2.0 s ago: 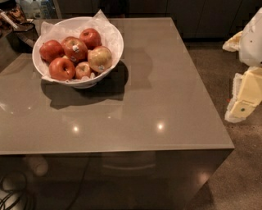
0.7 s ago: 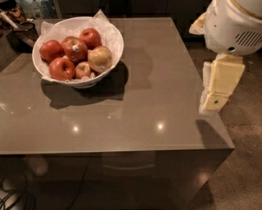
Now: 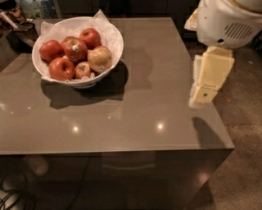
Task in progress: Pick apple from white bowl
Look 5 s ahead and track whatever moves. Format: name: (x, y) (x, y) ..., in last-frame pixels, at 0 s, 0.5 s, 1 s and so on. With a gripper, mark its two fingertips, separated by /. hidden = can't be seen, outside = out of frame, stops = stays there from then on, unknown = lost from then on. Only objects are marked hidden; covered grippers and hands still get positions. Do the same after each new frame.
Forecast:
robot gripper with yellow fingers: (195, 105)/(186, 27) (163, 87)/(162, 19) (142, 78)/(145, 15) (127, 73)/(131, 13) (101, 66)/(105, 11) (95, 63)/(100, 12) (93, 62)/(98, 16) (94, 61)/(99, 20) (93, 61)/(99, 23) (93, 62)/(99, 26) (93, 62)/(99, 29)

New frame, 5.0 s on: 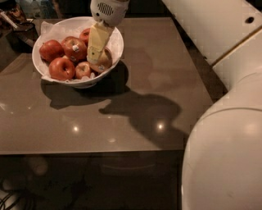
yellow-red apple: (100, 59) (100, 59) (100, 59) (100, 59) (100, 59) (100, 60) (100, 60) (99, 61) (97, 56) (93, 49) (87, 43)
robot gripper with yellow fingers: (93, 62)/(99, 29) (93, 64)/(100, 31) (93, 66)/(100, 34) (93, 68)/(101, 37) (94, 69)/(101, 39) (95, 70)/(102, 42) (96, 71)/(102, 47) (95, 71)/(101, 49) (93, 67)/(100, 46) (90, 61)/(97, 39) (86, 55)/(92, 33)

